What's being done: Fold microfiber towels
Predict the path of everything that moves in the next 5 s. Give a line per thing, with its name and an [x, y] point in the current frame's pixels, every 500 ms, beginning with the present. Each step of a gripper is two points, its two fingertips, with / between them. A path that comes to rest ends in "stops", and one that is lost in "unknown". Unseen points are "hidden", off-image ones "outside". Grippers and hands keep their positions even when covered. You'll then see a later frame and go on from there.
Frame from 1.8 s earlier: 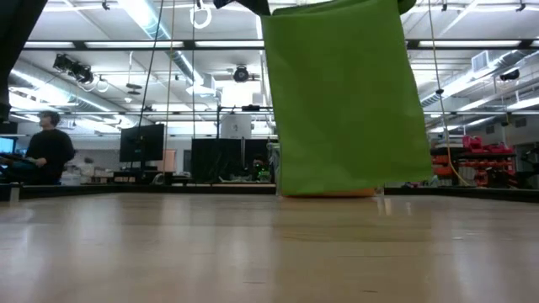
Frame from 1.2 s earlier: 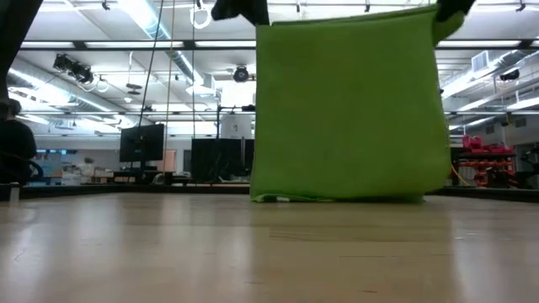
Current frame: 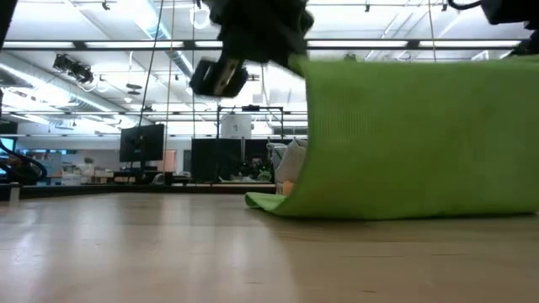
green microfiber towel: [421, 141] [410, 168] [400, 181] [392, 191] [394, 191] [395, 190] [397, 193] [398, 196] stops
robot's left gripper: [301, 73]/[301, 73] [297, 128]/[297, 128] [271, 160]/[272, 160] [267, 181]/[267, 181] [260, 182]/[261, 182] [252, 172]/[255, 171] [280, 119]/[286, 115] [314, 146]/[317, 143] [320, 194]/[324, 193] [321, 227]/[325, 225] [321, 228]/[325, 225]
robot's right gripper: outside [482, 121]/[482, 121] [432, 160]/[432, 160] [419, 164]/[419, 164] [425, 167]/[425, 167] [424, 164]/[424, 164] [423, 163]/[423, 163] [413, 175]/[413, 175] [408, 174]/[408, 174] [407, 170]/[407, 170] [435, 139]/[436, 144]

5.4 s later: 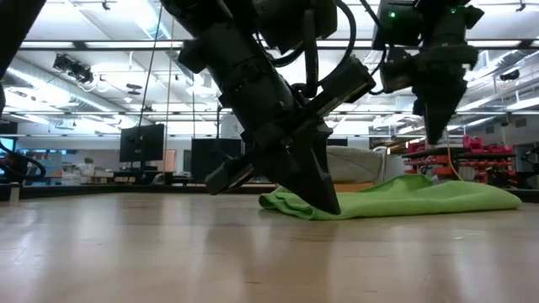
green microfiber towel: [397, 199] [397, 199] [397, 199] [398, 199] [400, 200] [402, 200] [406, 200] [409, 200] stops
robot's left gripper: [328, 223]/[330, 222] [328, 222]/[330, 221] [329, 222]/[331, 221] [323, 224]/[325, 223] [307, 231]/[308, 231] [297, 235]/[298, 234] [304, 230]/[305, 229] [304, 229]/[305, 228] [309, 218]/[310, 218] [305, 174]/[313, 170] [279, 168]/[286, 165]
robot's right gripper: [431, 142]/[431, 144] [480, 187]/[480, 187] [450, 184]/[450, 184] [483, 205]/[483, 205] [477, 192]/[477, 192] [491, 185]/[491, 185] [504, 186]/[504, 186] outside [534, 185]/[534, 185] [499, 167]/[500, 169] [483, 177]/[488, 183]

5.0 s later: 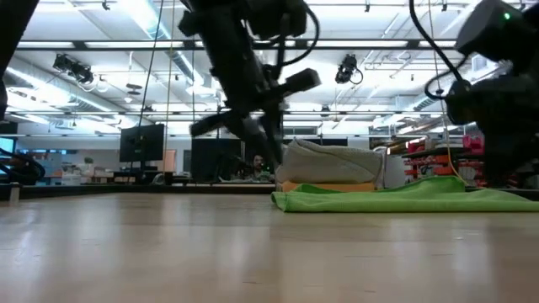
green microfiber towel: [412, 199] [412, 199] [412, 199] [412, 199] [412, 199] [413, 199] [414, 199] [409, 196] [404, 194] [399, 181] [400, 181]
robot's left gripper: [279, 168]/[286, 165] [243, 172]/[249, 171] [260, 194]/[271, 187] [261, 204]/[280, 193] [275, 207]/[298, 191] [295, 217]/[317, 198] [300, 212]/[309, 204] [304, 199]/[305, 198] [319, 171]/[320, 170] [353, 121]/[353, 120] [356, 127]/[357, 126]
robot's right gripper: [483, 177]/[488, 183] [472, 171]/[478, 179] [466, 166]/[471, 175] [461, 162]/[465, 170] [459, 159]/[462, 168] [458, 158]/[461, 167] [459, 157]/[463, 167] [468, 170]/[472, 176] [476, 200]/[477, 200] [456, 207]/[456, 207] [444, 207]/[444, 207]

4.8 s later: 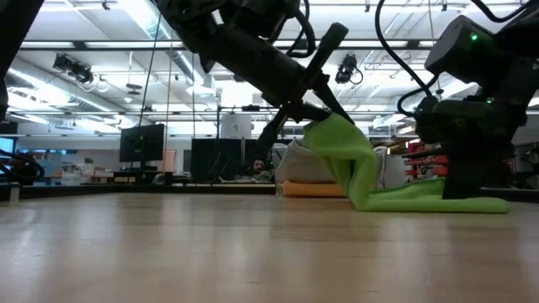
green microfiber towel: [398, 179] [405, 182] [413, 184] [418, 185] [418, 185] [422, 184] [425, 186] [436, 185] [444, 182] [454, 179] [458, 179]
robot's left gripper: [352, 126]/[353, 125] [378, 139]/[378, 139] [401, 144]/[402, 143] [410, 156]/[410, 155] [407, 157]/[408, 156] [417, 151]/[417, 150] [429, 164]/[431, 162] [439, 162]/[444, 157] [444, 158]/[461, 137] [457, 141]/[474, 114] [462, 133]/[478, 105]
robot's right gripper: [446, 207]/[446, 207] [443, 206]/[443, 206] [443, 206]/[443, 206] [437, 195]/[437, 195] [460, 192]/[460, 192] [445, 190]/[445, 190] [447, 192]/[447, 192] [451, 190]/[451, 190] [443, 174]/[443, 174] [429, 127]/[429, 127] [425, 94]/[425, 94]

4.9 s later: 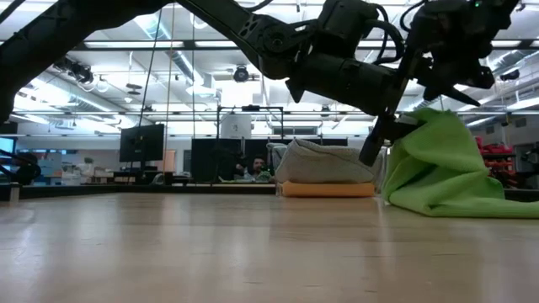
green microfiber towel: [458, 178] [458, 179] [465, 189] [469, 198] stops
robot's left gripper: [462, 133]/[478, 105] [458, 134]/[474, 107] [463, 137]/[480, 109] [467, 140]/[486, 111] [427, 195]/[453, 173] [426, 196]/[452, 174] [424, 196]/[449, 176] [429, 192]/[455, 172] [420, 219]/[448, 203] [422, 222]/[452, 207] [424, 227]/[444, 218]
robot's right gripper: [427, 101]/[427, 101] [441, 100]/[441, 100] [436, 115]/[436, 115] [477, 134]/[477, 134] [500, 142]/[500, 142] [514, 171]/[514, 171] [521, 185]/[521, 185] [496, 202]/[496, 202] [471, 200]/[471, 200] [451, 196]/[451, 196] [437, 194]/[437, 194]

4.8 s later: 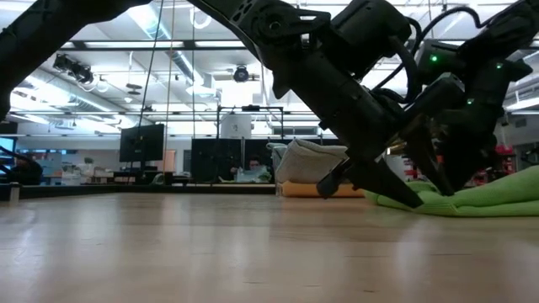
robot's left gripper: [419, 227]/[448, 214] [432, 227]/[439, 223] [430, 224]/[436, 221] [438, 219]/[443, 216] [442, 221]/[445, 219] [443, 223]/[446, 222] [441, 223]/[445, 222] [440, 223]/[445, 220] [441, 223]/[446, 220] [441, 224]/[446, 222] [449, 226]/[454, 223]
robot's right gripper: [446, 196]/[446, 196] [415, 185]/[415, 185] [433, 147]/[433, 147] [444, 193]/[444, 193] [397, 193]/[397, 193] [392, 191]/[392, 191] [394, 143]/[394, 143] [400, 176]/[400, 176] [391, 183]/[391, 183] [374, 188]/[374, 188] [364, 182]/[364, 182]

